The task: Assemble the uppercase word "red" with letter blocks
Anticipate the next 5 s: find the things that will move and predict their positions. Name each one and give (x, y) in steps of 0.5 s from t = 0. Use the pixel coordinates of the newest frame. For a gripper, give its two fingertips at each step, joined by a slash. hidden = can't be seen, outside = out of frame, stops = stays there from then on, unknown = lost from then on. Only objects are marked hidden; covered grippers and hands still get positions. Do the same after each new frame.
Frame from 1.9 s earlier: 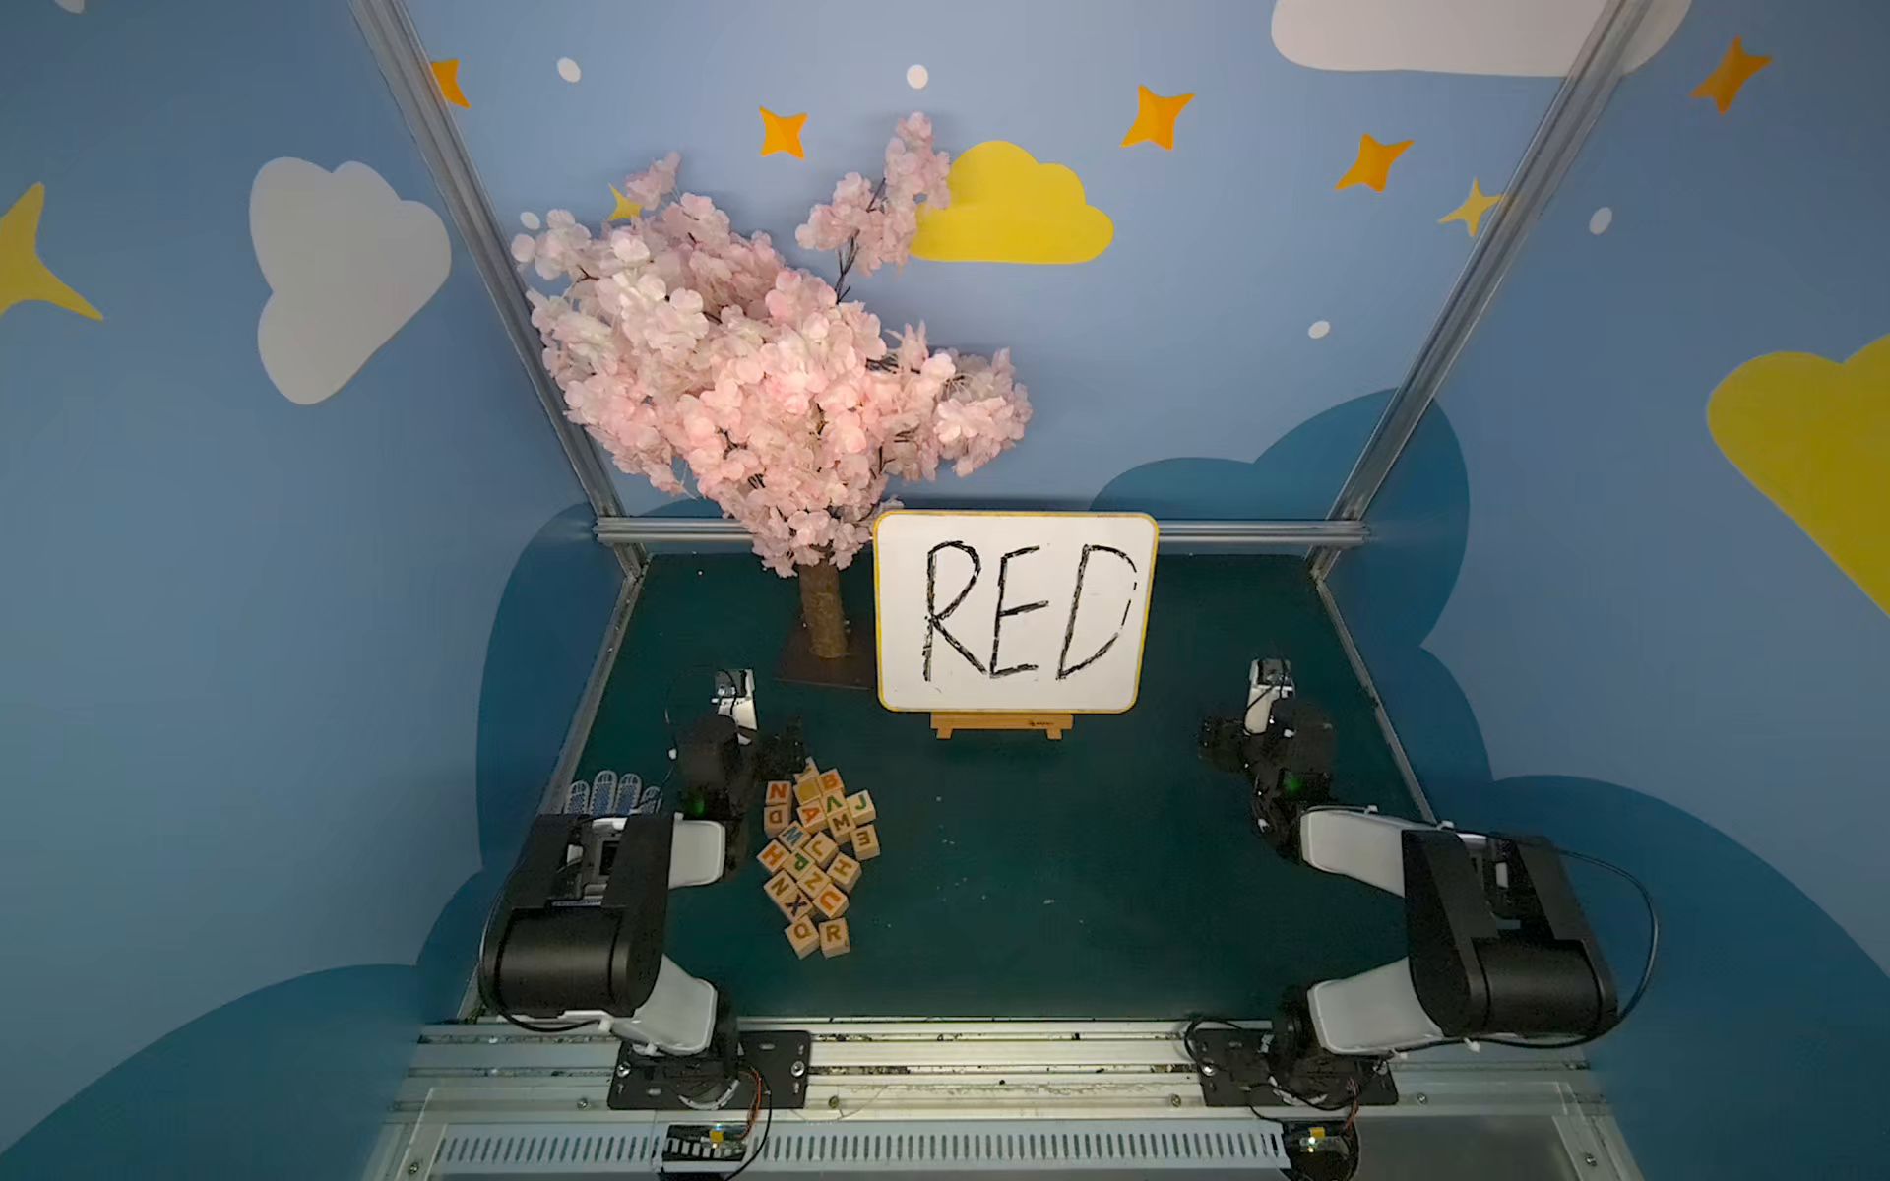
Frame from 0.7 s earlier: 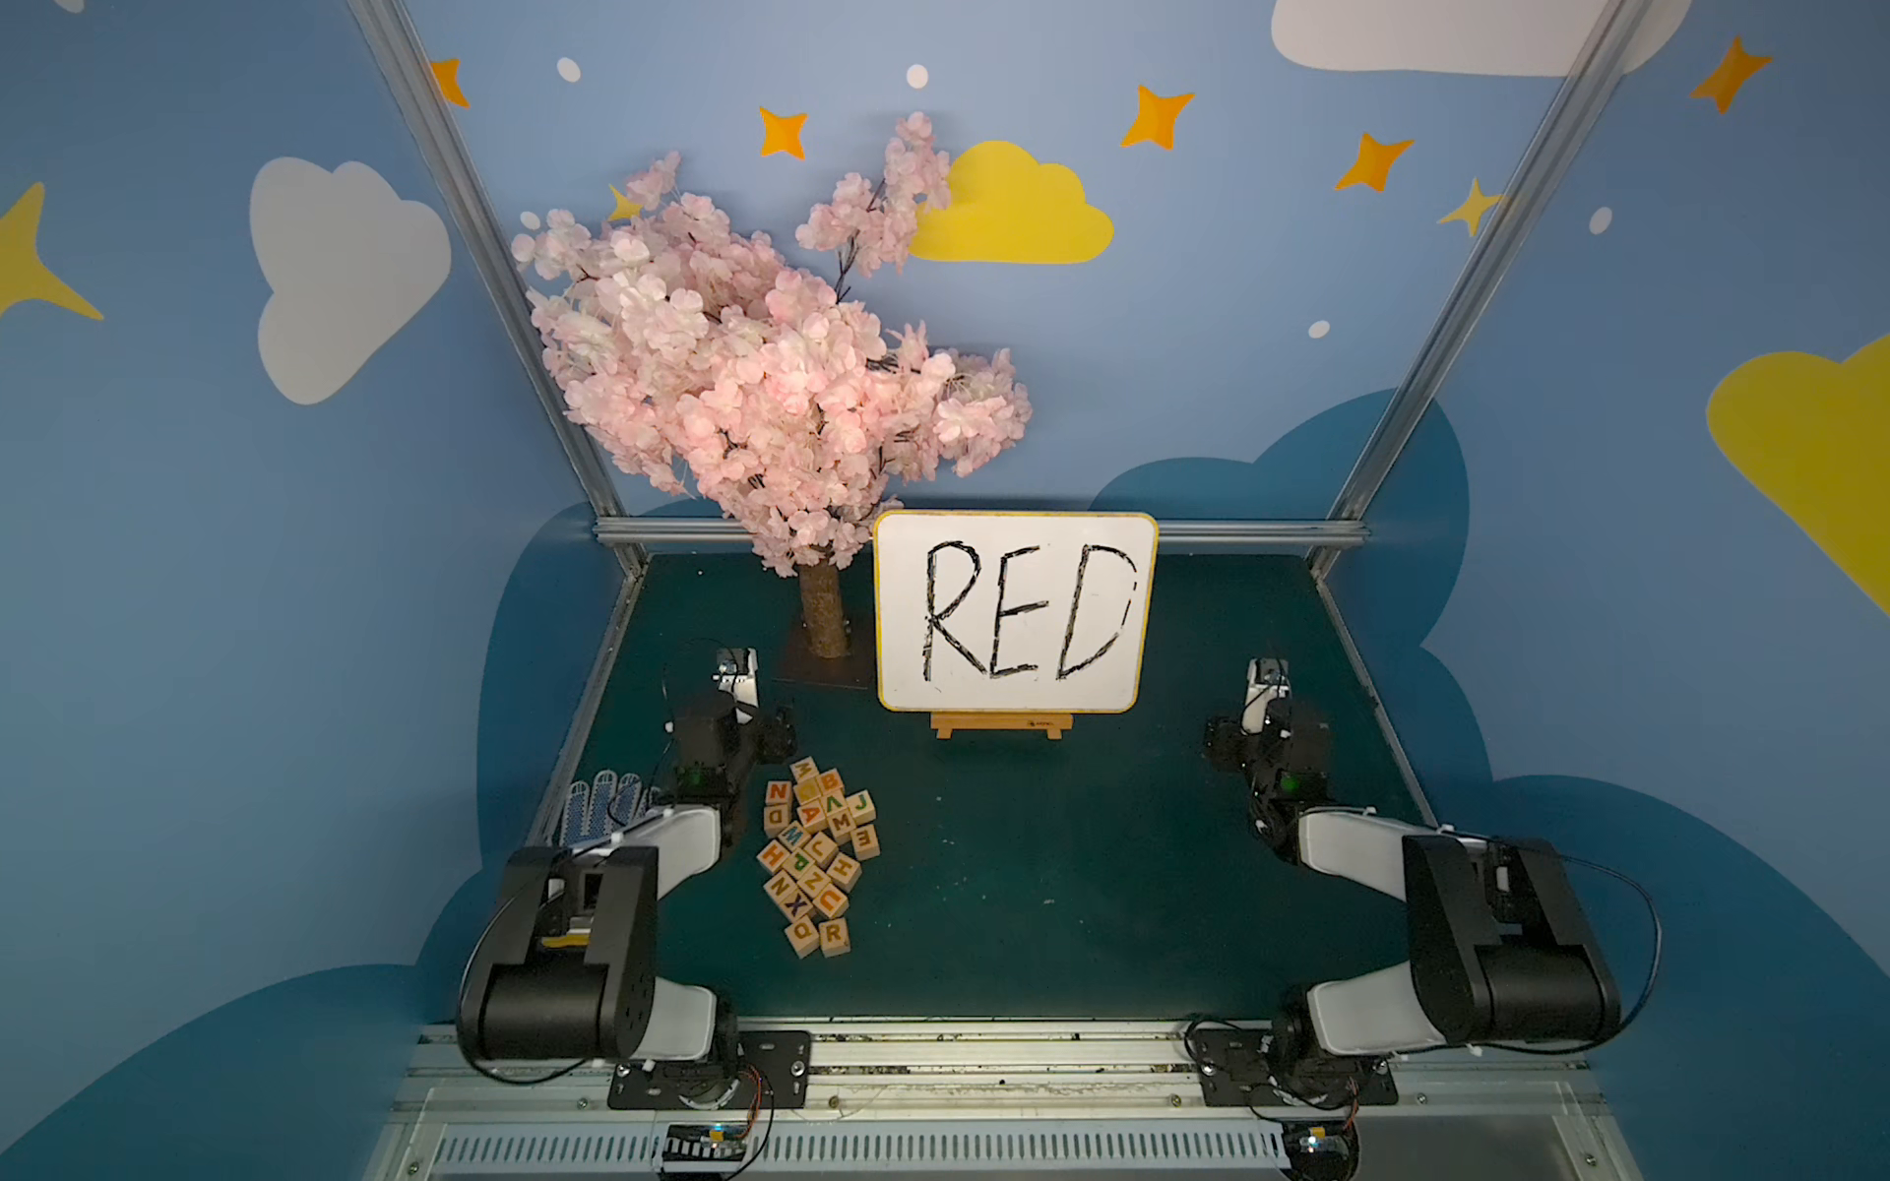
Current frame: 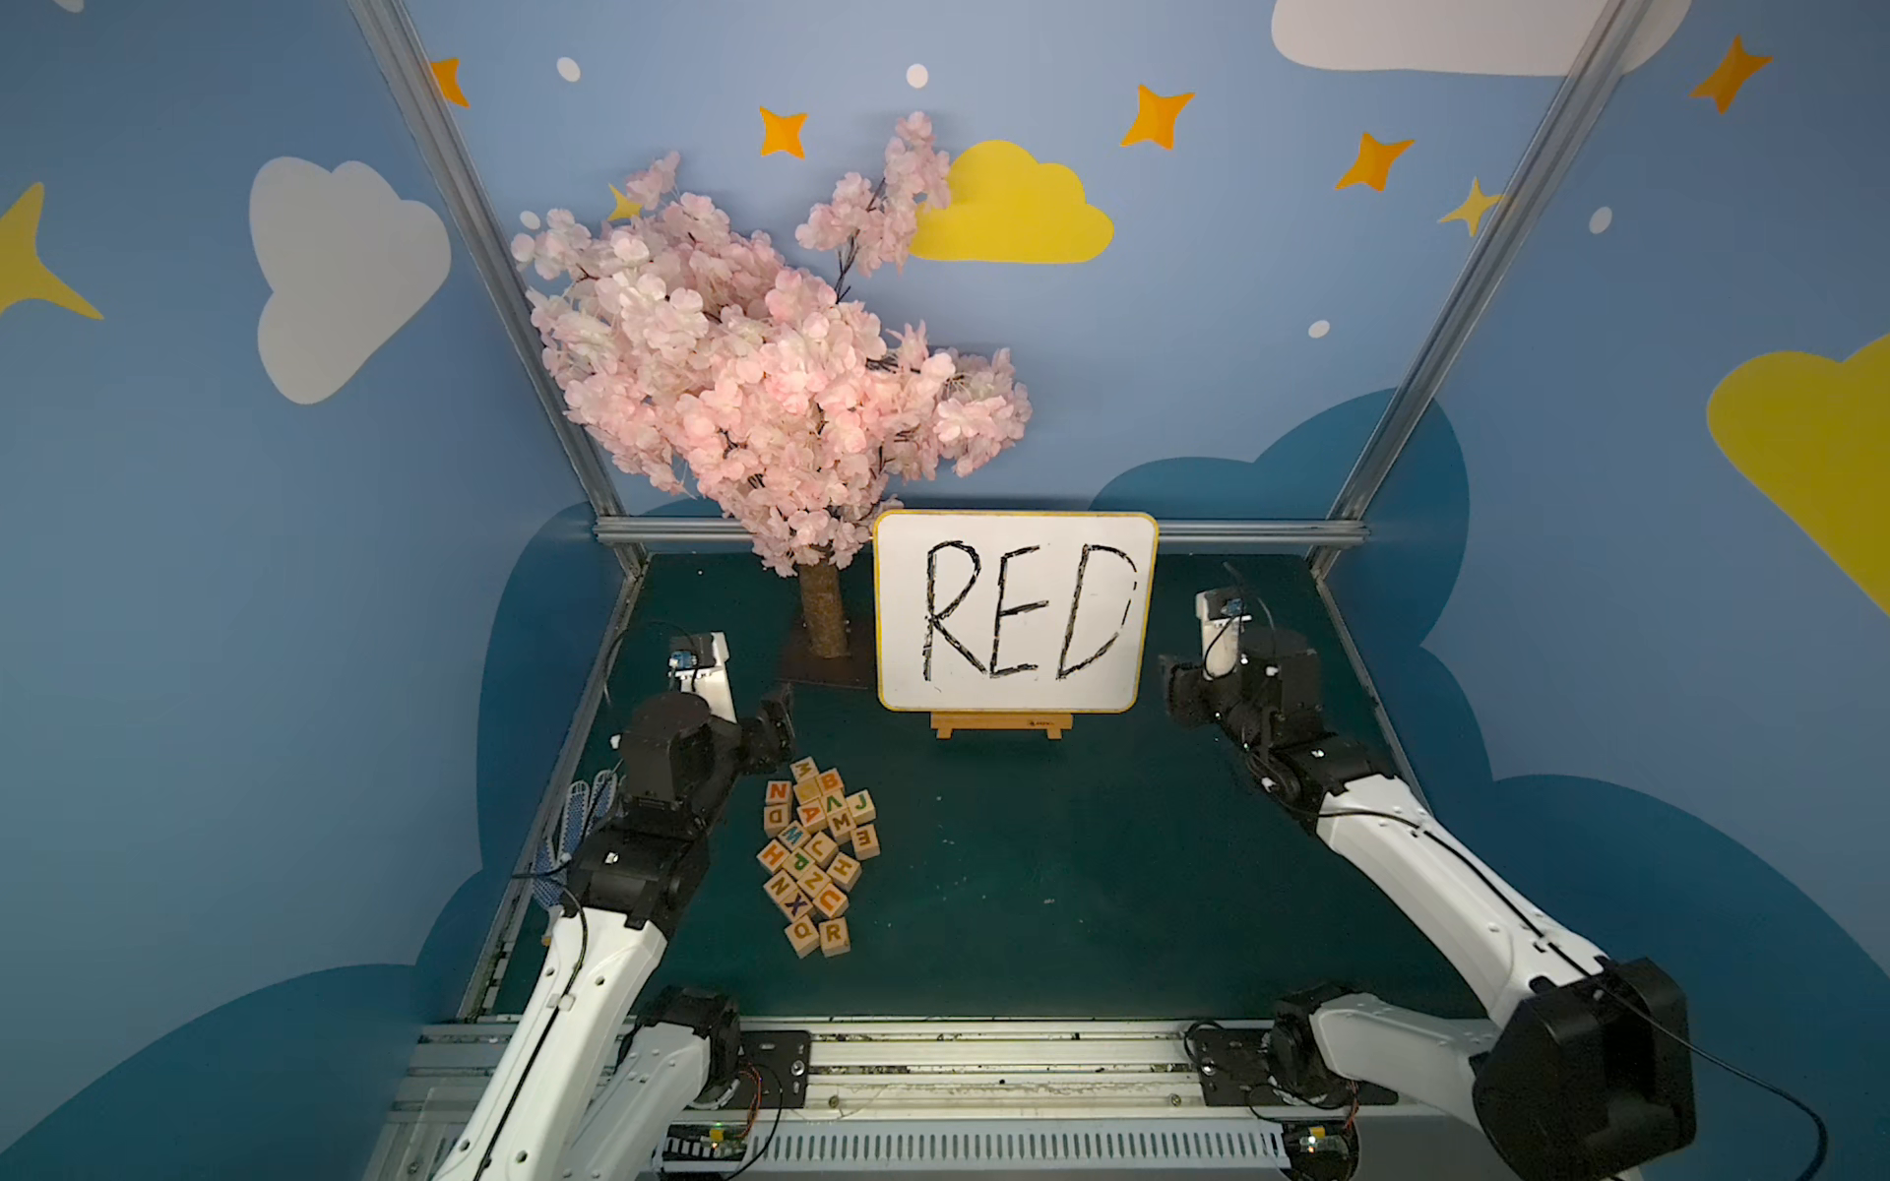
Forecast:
wooden letter R block: (833, 939) (833, 939) (833, 939) (833, 939) (833, 939) (833, 939) (833, 939) (830, 939) (853, 902) (906, 828) (934, 790)
left gripper: (797, 729)/(780, 741) (792, 800)/(777, 824) (789, 824)/(774, 847) (783, 862)/(768, 886) (778, 884)/(763, 908) (777, 889)/(762, 912) (777, 889)/(762, 912) (774, 891)/(759, 915) (779, 874)/(765, 898) (794, 825)/(784, 852) (824, 760)/(820, 789)
right gripper: (1161, 694)/(1181, 688) (995, 859)/(1013, 839) (907, 921)/(924, 892) (874, 939)/(889, 906) (857, 946)/(869, 911) (842, 954)/(852, 917) (833, 960)/(842, 918) (833, 955)/(839, 923) (856, 916)/(865, 888) (909, 843)/(918, 816) (936, 805)/(945, 778)

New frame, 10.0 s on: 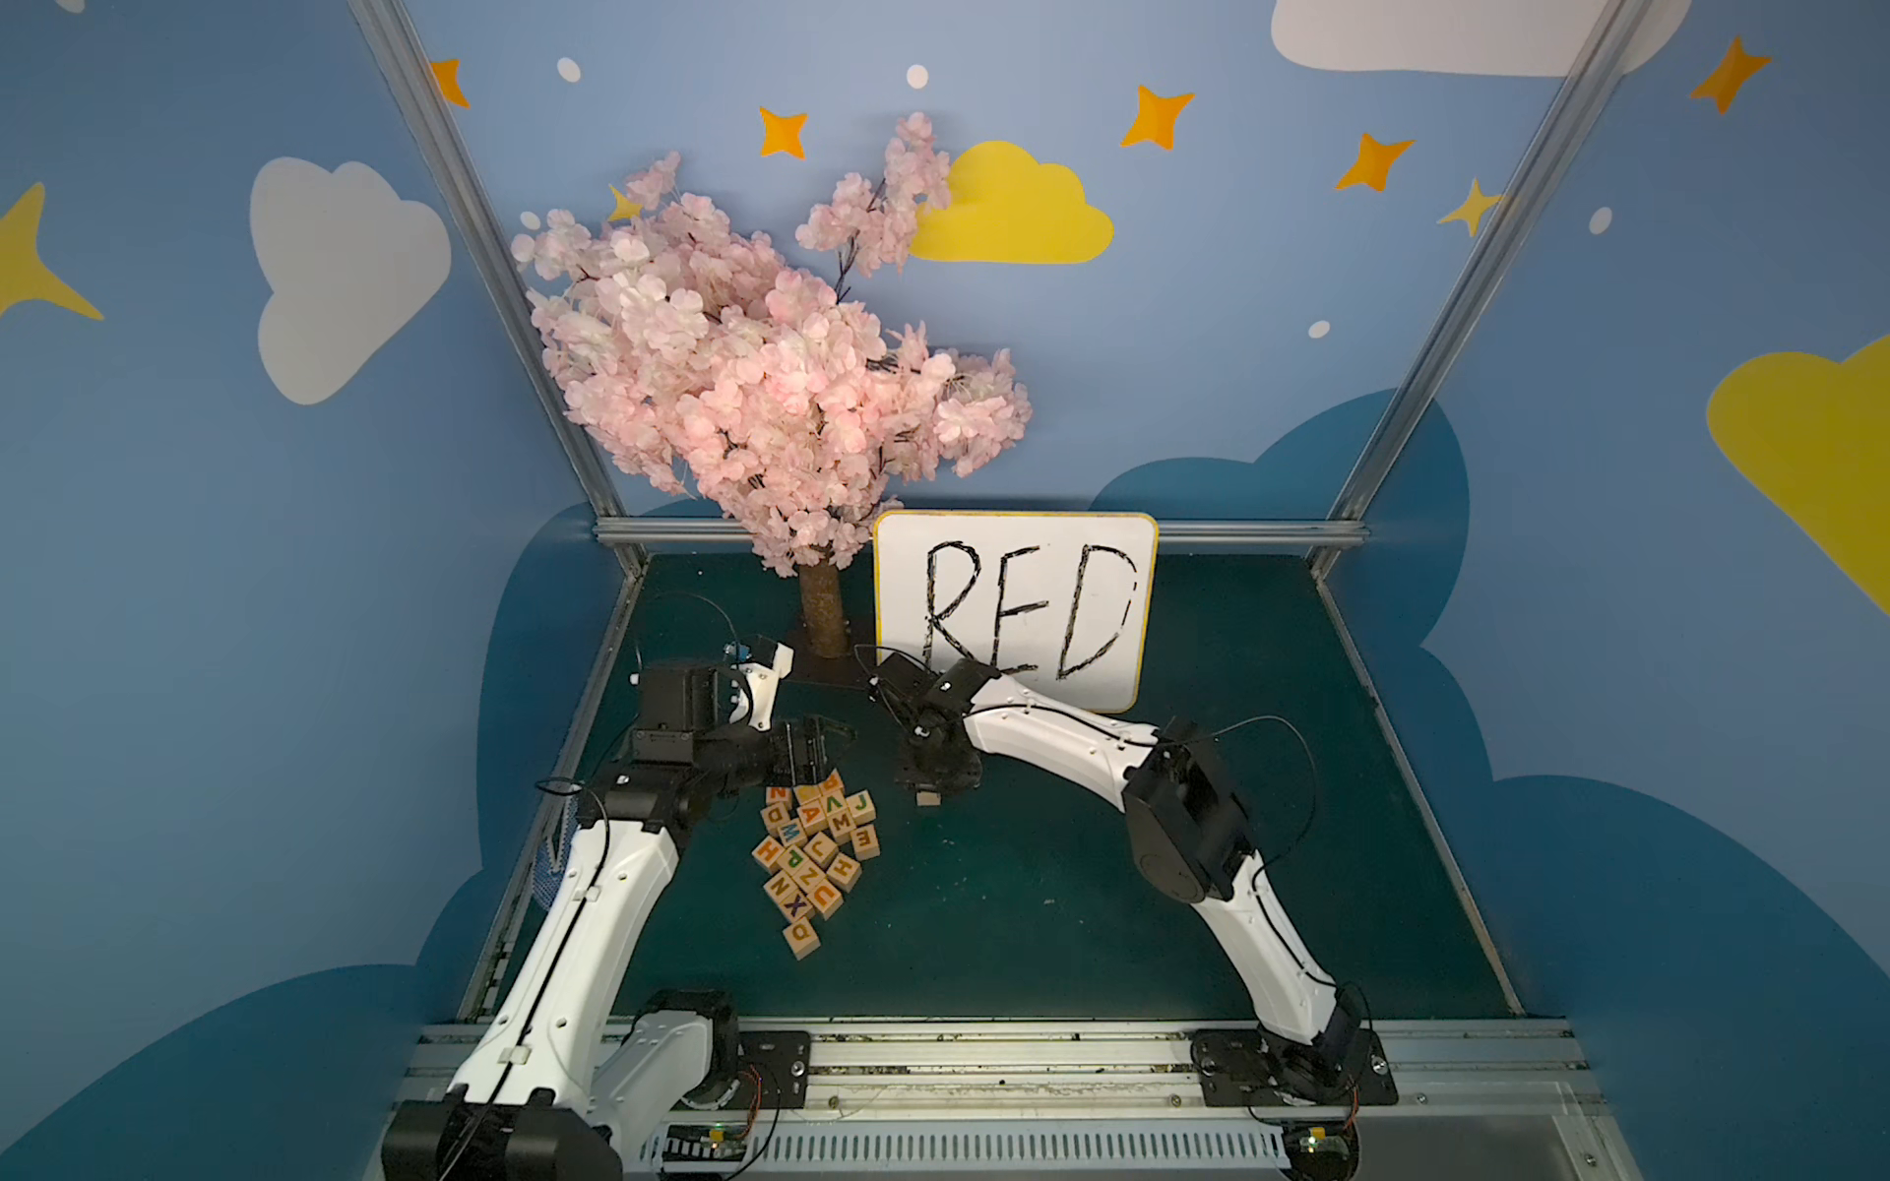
left gripper: (845, 735)/(842, 777) (845, 732)/(842, 774) (840, 730)/(839, 771) (808, 717)/(813, 759) (781, 707)/(790, 749) stops
right gripper: (912, 791)/(945, 791) (916, 785)/(948, 785) (911, 785)/(953, 785) (910, 762)/(954, 766) (877, 791)/(919, 781) (859, 824)/(901, 809) (845, 841)/(886, 827) stops

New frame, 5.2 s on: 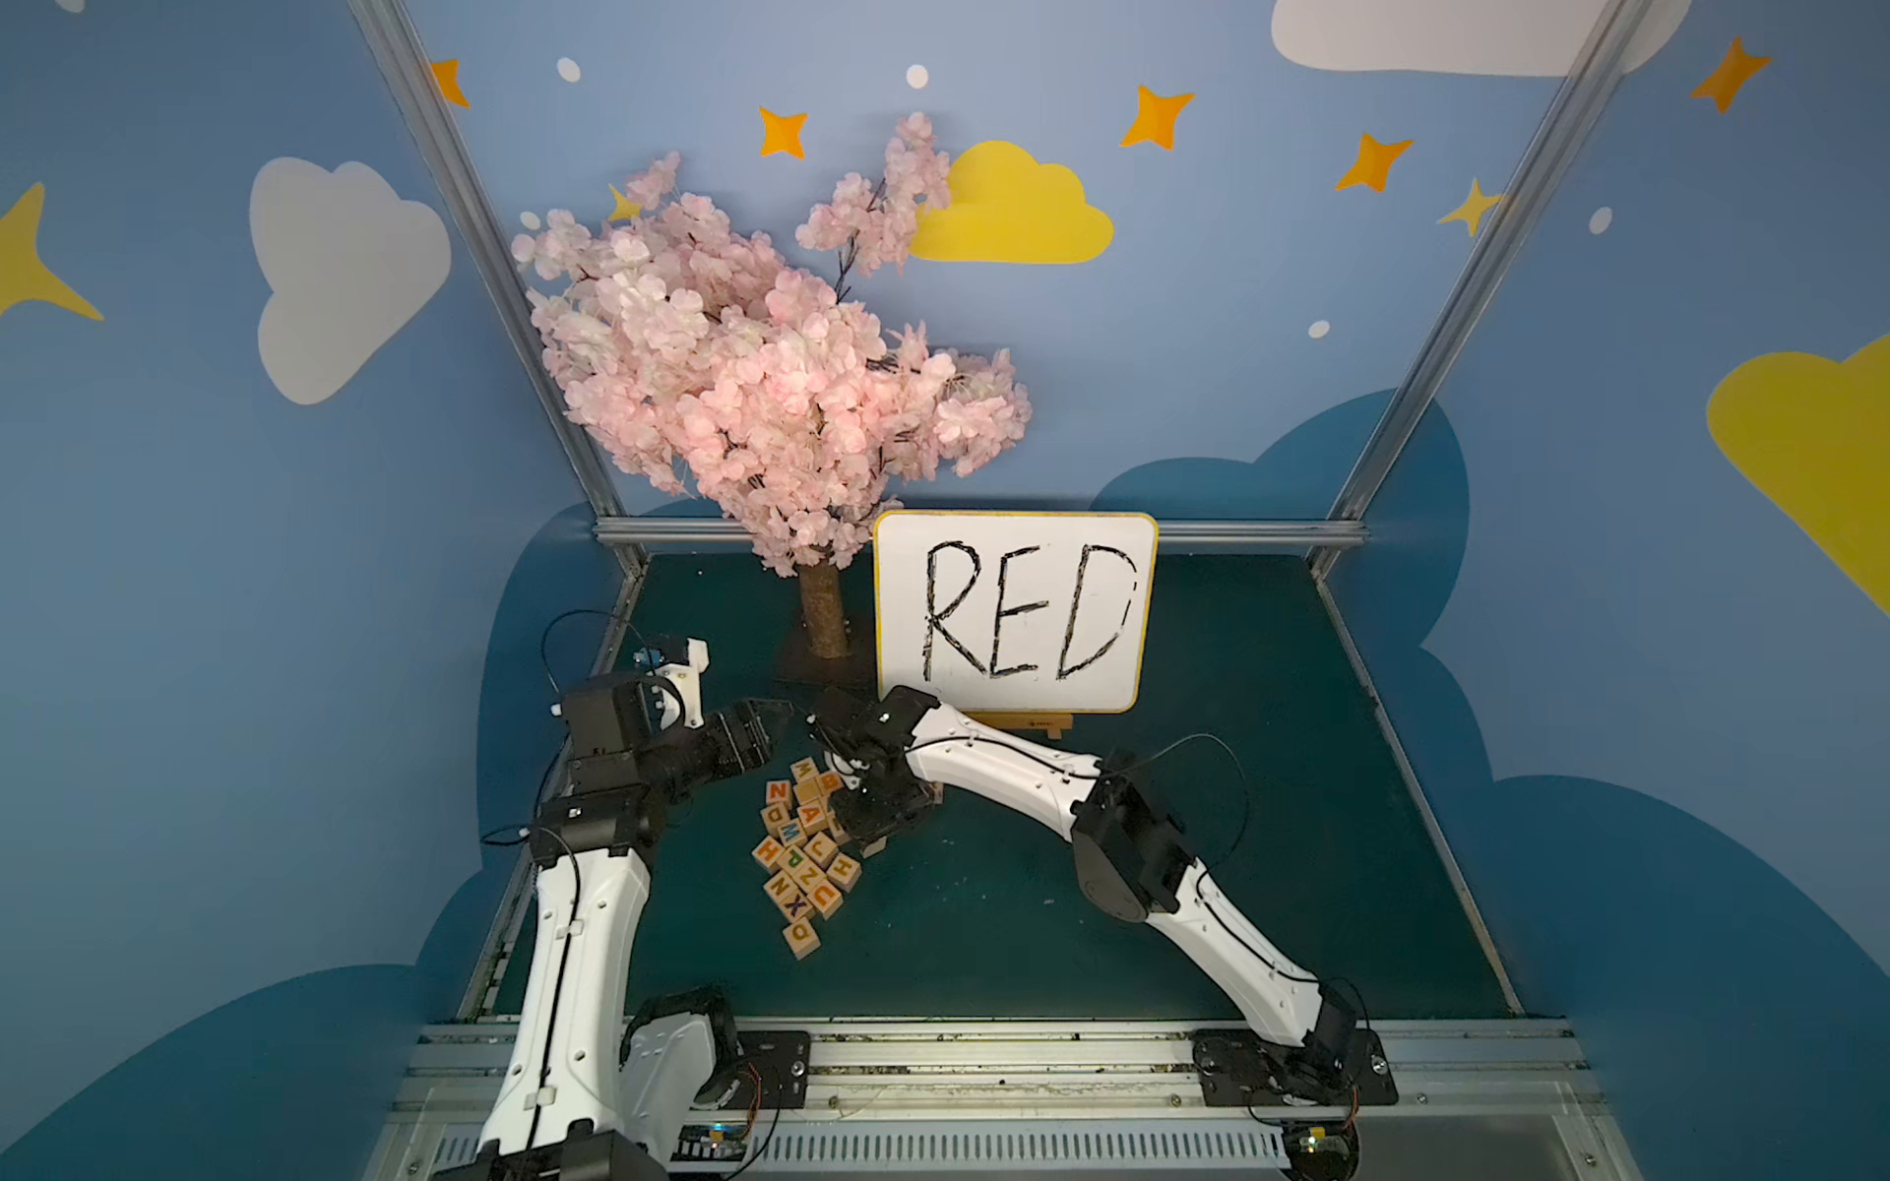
wooden letter E block: (868, 839) (887, 825) (953, 797) (991, 794) stops
left gripper: (785, 709)/(794, 750) (794, 707)/(802, 748) (824, 721)/(825, 764) (848, 711)/(845, 758) stops
right gripper: (854, 844)/(883, 830) (873, 831)/(902, 816) (938, 800)/(970, 790) (974, 794)/(1009, 790) (981, 788)/(1016, 788) (976, 789)/(1012, 789) (974, 794)/(1007, 789) (972, 801)/(1001, 785) (977, 804)/(1001, 783) (982, 804)/(1009, 784) (980, 793)/(1020, 785)

